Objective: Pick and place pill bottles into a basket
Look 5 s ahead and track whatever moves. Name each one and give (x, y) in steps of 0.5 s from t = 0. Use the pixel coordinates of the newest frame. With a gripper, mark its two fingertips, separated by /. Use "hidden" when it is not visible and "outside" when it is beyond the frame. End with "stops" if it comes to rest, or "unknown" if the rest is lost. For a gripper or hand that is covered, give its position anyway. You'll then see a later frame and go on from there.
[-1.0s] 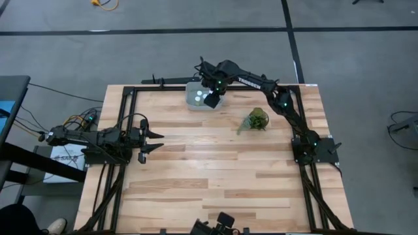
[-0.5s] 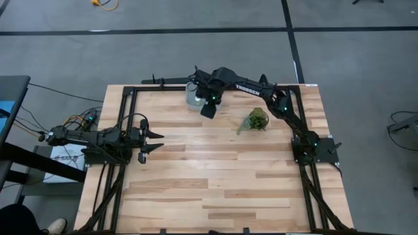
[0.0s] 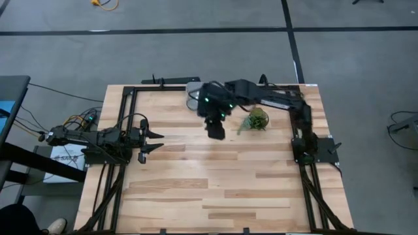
robot's right gripper: (206, 129)/(206, 123) (225, 148)/(224, 142) (250, 150)/(248, 144) (260, 148)/(257, 142) (268, 146)/(265, 140) (277, 141)/(275, 134) (277, 141)/(275, 135) (266, 147)/(265, 141) (263, 147)/(262, 141) stops

